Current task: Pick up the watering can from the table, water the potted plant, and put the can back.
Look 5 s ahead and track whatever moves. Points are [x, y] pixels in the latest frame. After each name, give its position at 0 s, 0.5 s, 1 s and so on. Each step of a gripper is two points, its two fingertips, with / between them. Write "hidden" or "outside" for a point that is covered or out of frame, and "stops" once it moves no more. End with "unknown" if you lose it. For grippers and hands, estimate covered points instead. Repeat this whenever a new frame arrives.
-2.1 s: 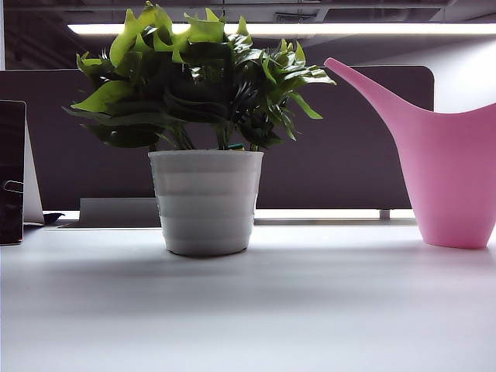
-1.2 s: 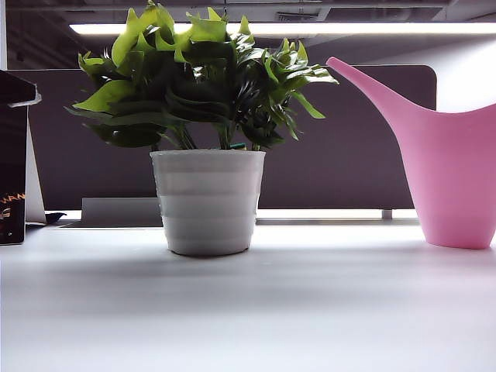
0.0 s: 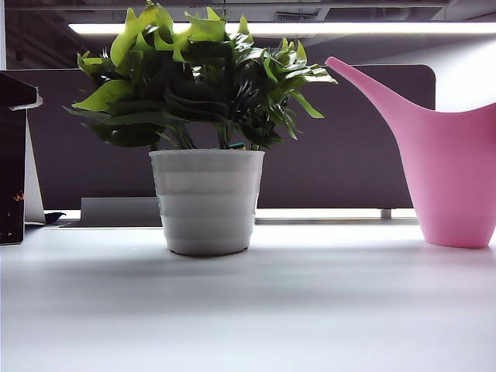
pink watering can: [451, 161] [458, 160] [462, 131] [458, 72] [465, 35] [472, 13] [469, 8] [465, 10] [474, 0] stops
black left gripper: [40, 102]/[37, 90] [40, 102]/[37, 90] [22, 109]/[19, 97] outside outside outside outside outside outside outside outside

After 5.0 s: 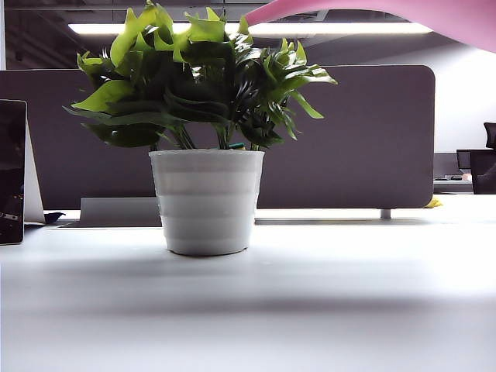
pink watering can: [476, 0] [472, 0] [470, 0] [474, 0] [478, 0] [479, 0] [481, 0] [482, 0] [475, 1] [478, 14] [486, 46]

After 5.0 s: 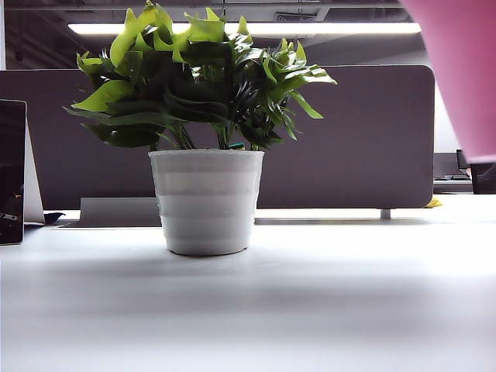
pink watering can: [487, 45] [474, 106] [471, 137] [471, 151] [469, 155] [463, 156] [456, 156] stops

